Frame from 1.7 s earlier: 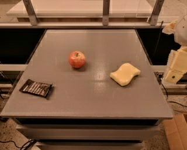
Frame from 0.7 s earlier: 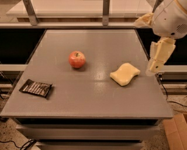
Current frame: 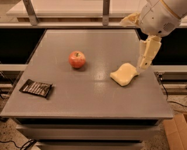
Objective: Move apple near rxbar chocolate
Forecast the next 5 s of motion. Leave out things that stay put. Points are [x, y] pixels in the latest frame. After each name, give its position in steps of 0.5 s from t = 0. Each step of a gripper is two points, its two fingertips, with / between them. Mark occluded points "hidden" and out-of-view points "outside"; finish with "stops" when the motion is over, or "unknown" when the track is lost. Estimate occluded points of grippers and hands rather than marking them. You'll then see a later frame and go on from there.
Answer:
red apple: [77, 59] [77, 59] [77, 59] [77, 59] [77, 59] [77, 59] [77, 59] [77, 59] [77, 59] [75, 58] [73, 56]
robot gripper: [120, 24]/[139, 72] [105, 22]/[127, 70] [87, 22]/[112, 68] [69, 22]/[97, 66] [59, 25]/[87, 66] [54, 27]/[81, 65] [55, 29]/[80, 65] [58, 31]/[81, 66] [61, 35]/[84, 69] [67, 45]/[81, 65] [67, 48]/[79, 63]

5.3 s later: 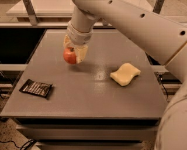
red apple: [72, 55] [66, 60] [58, 67] [52, 74] [49, 80] [50, 80] [53, 78] [55, 77] [55, 76] [54, 77] [52, 76]
robot gripper: [65, 47]/[78, 62] [57, 51]/[75, 66] [46, 59]/[69, 72] [39, 68]/[64, 80] [34, 74]/[61, 85] [36, 73]/[62, 85] [40, 72]/[65, 83] [42, 71]/[66, 81] [43, 70]/[66, 81] [42, 71]/[65, 81] [40, 71]/[63, 81]

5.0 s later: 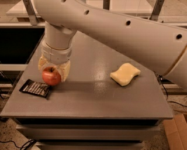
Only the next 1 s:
red apple: [52, 76] [81, 59] [82, 60]
robot gripper: [40, 71]/[63, 81] [29, 61]/[77, 82] [30, 58]/[78, 81]

